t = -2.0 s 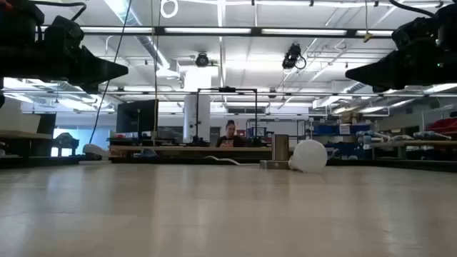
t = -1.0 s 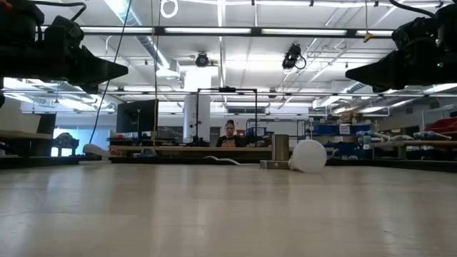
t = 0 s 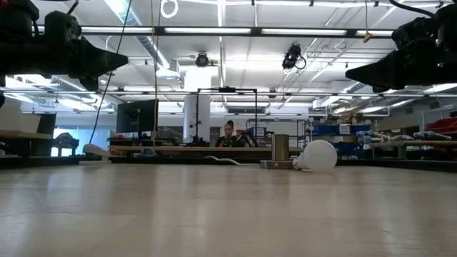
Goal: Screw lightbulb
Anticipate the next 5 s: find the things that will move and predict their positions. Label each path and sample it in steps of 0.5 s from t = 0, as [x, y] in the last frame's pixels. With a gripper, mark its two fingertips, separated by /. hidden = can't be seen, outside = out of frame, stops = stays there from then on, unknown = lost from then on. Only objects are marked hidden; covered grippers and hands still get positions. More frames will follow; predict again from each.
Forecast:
robot's left gripper: [129, 62]/[129, 62] [126, 39]/[126, 39] [128, 48]/[127, 48] [127, 48]/[127, 48] [138, 44]/[138, 43] [157, 39]/[157, 39] [174, 64]/[173, 64] [178, 78]/[178, 77] [180, 84]/[180, 84] [212, 113]/[212, 113] [245, 93]/[245, 93]

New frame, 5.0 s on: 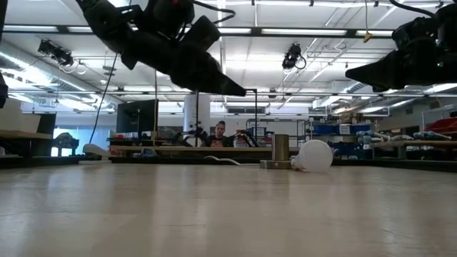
white light bulb: [313, 156] [314, 156] [313, 156] [311, 156] [316, 156] [317, 156] [322, 156] [328, 156] [337, 156] [338, 156] [330, 157]
robot's left gripper: [245, 93]/[245, 93] [270, 95]/[270, 95] [312, 116]/[312, 116] [304, 132]/[304, 132] [304, 139]/[304, 139] [315, 121]/[315, 121] [310, 148]/[310, 148] [296, 148]/[296, 148] [314, 122]/[314, 122] [308, 121]/[308, 121] [309, 119]/[311, 119]
robot's right gripper: [346, 73]/[345, 74] [346, 73]/[345, 74] [346, 69]/[345, 70] [346, 65]/[345, 66] [346, 64]/[345, 66] [346, 64]/[345, 66] [346, 64]/[345, 66] [347, 64]/[345, 65] [347, 63]/[345, 65] [347, 62]/[345, 64] [347, 58]/[346, 60]

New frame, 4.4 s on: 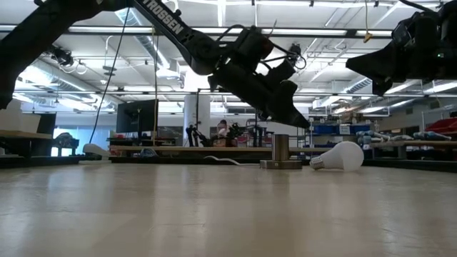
white light bulb: [340, 156] [332, 157] [324, 157] [316, 157] [320, 157] [325, 156] [325, 156] [327, 156] [321, 156] [308, 156] [306, 156]
robot's left gripper: [307, 123]/[307, 123] [309, 120]/[310, 119] [309, 132]/[320, 130] [306, 146]/[320, 147] [310, 148]/[324, 148] [317, 149]/[331, 150] [292, 156]/[305, 160] [315, 145]/[327, 147] [311, 128]/[320, 130] [312, 90]/[313, 90] [273, 58]/[274, 58]
robot's right gripper: [347, 62]/[345, 64] [347, 58]/[346, 60] [347, 58]/[346, 60] [347, 57]/[346, 60] [347, 57]/[346, 60] [347, 57]/[346, 59] [347, 57]/[346, 60] [347, 58]/[346, 60] [346, 50]/[345, 53] [333, 81]/[336, 89] [308, 90]/[318, 100]

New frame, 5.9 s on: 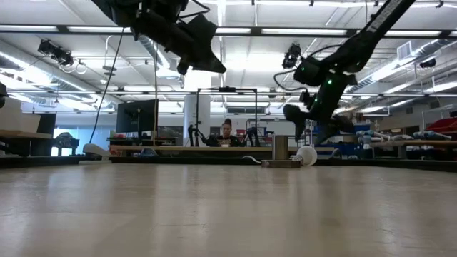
white light bulb: [306, 156] [303, 156] [294, 143] [281, 56] [273, 4] hidden hidden hidden hidden hidden hidden
robot's left gripper: [224, 71]/[224, 70] [223, 71]/[224, 71] [227, 65]/[227, 64] [240, 27]/[240, 27] [244, 5]/outside [247, 0]/outside outside outside outside outside outside
robot's right gripper: [294, 141]/[314, 145] [291, 159]/[311, 162] [280, 143]/[296, 147] [267, 42]/[277, 54] outside/[262, 2] outside outside outside outside outside [279, 20]/[286, 25]

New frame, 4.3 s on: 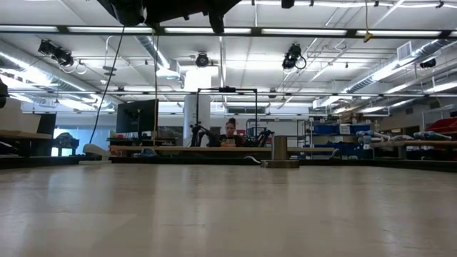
white light bulb: hidden hidden [236, 1] [221, 8] [212, 18] [217, 19] [223, 21] [228, 18] [231, 1] hidden [238, 1]
metal lamp socket base: [280, 153] [280, 153] [280, 153] [280, 153] [276, 153] [266, 153] [257, 153] [250, 153] stops
robot's left gripper: outside outside [241, 9]/[240, 2] [224, 26]/[223, 20] [215, 36]/[214, 30] [215, 36]/[214, 30] [217, 31]/[216, 25] [234, 48]/[234, 43] outside outside [245, 8]/[245, 1]
robot's right gripper: outside outside [275, 75]/[275, 76] [278, 125]/[279, 125] [272, 139]/[273, 139] [254, 129]/[254, 129] [255, 91]/[255, 91] [271, 14]/[271, 16] outside outside outside

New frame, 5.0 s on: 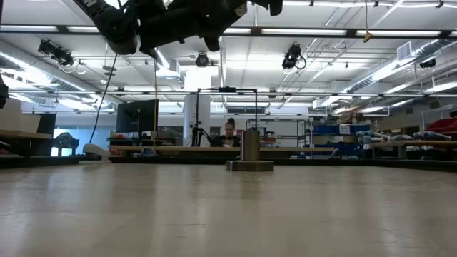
white light bulb: [238, 1] [238, 1] [238, 2] [237, 1] [236, 0] [236, 0] [247, 4] [259, 8] [264, 48] [253, 90] [247, 106]
robot's left gripper: [245, 8]/[245, 1] [246, 9]/[245, 2] [247, 14]/[246, 5] [245, 8]/[244, 1] [241, 1]/outside [243, 1]/outside [245, 17]/[244, 6] [243, 26]/[243, 17] [241, 28]/[241, 19] [239, 24]/[239, 16] [240, 32]/[241, 24]
robot's right gripper: outside outside outside outside outside outside outside [258, 3]/[258, 11] [260, 58]/[262, 64] [247, 96]/[250, 101] [240, 118]/[244, 122]

